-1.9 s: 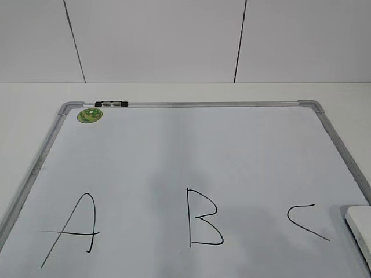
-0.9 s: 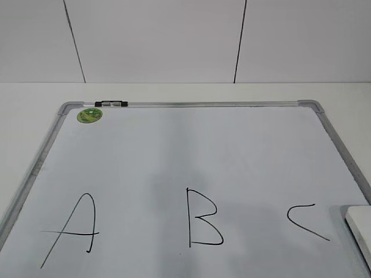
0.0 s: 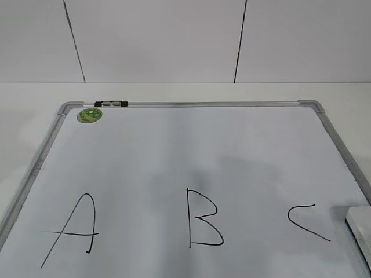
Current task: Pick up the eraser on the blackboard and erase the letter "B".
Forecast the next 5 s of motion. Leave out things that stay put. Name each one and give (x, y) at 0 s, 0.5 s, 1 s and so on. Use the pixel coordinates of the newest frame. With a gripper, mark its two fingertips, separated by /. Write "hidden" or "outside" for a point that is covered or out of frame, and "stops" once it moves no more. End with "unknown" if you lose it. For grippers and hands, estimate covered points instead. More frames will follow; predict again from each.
robot's left gripper: outside (15, 119)/(31, 122) (58, 123)/(70, 126) (66, 137)/(78, 139) (69, 141)/(80, 143) (75, 142)/(78, 142) stops
robot's right gripper: outside outside outside outside outside outside outside outside (369, 245)/outside (365, 253)/outside (368, 254)/outside

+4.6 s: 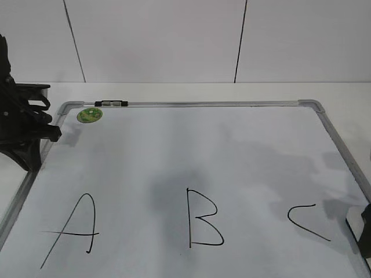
white eraser: (370, 241) (370, 240) (361, 227) (323, 208) (271, 203) (239, 212) (194, 237) (207, 221) (233, 197) (204, 202) (186, 208)
robot's right gripper: (365, 253)/outside (368, 252)/outside (364, 234)/outside (306, 204)/(339, 202) (242, 196)/(272, 187) (227, 211)/(256, 202) (162, 242)/(193, 226) (167, 230)/(198, 218) (219, 194)/(248, 189) (184, 203)/(211, 189) (165, 208)/(193, 193)

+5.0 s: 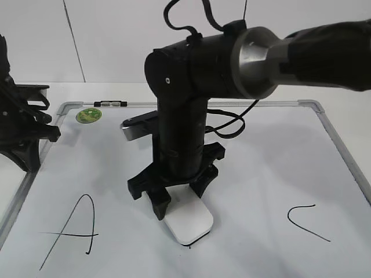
white eraser: (181, 211) (231, 174) (220, 180) (194, 221) (194, 230) (225, 206) (233, 213) (238, 226) (243, 238) (274, 217) (310, 190)
robot's right gripper: (163, 210)/(191, 194) (214, 173)/(240, 165) (200, 188)/(229, 173) (157, 246)/(186, 223) (164, 247)/(193, 226) (212, 205)/(239, 194) (235, 212)/(263, 201) (260, 244)/(288, 227) (238, 257)/(266, 237) (194, 248)/(223, 229) (239, 187)/(271, 180)

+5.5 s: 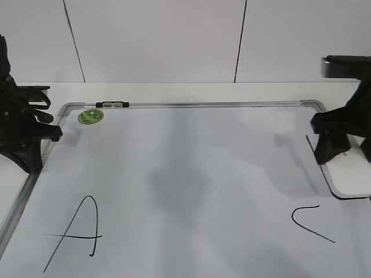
robot's left gripper: (78, 146)/(80, 146) (78, 146)/(80, 146) (75, 145)/(77, 146) (75, 145)/(78, 146) (75, 146)/(77, 146) (75, 146)/(77, 146) (75, 146)/(78, 146) (75, 146)/(77, 146) (75, 146)/(78, 146) (73, 144)/(83, 145) (64, 109)/(77, 110)
robot's right gripper: (318, 159)/(352, 159) (335, 160)/(366, 161) (328, 160)/(357, 160) (329, 162)/(357, 161) (329, 162)/(358, 161) (332, 162)/(361, 161) (332, 165)/(362, 163) (329, 164)/(362, 164) (330, 135)/(363, 135) (323, 109)/(356, 112) (335, 85)/(370, 89)

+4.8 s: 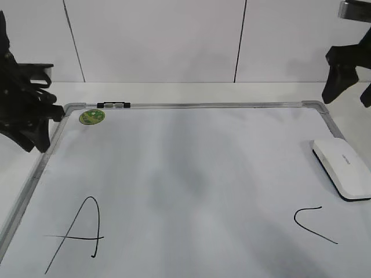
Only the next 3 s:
robot's left gripper: (75, 124)/(86, 126) (56, 82)/(69, 83) outside outside outside stops
robot's right gripper: (326, 100)/(360, 103) (360, 90)/outside outside outside stops

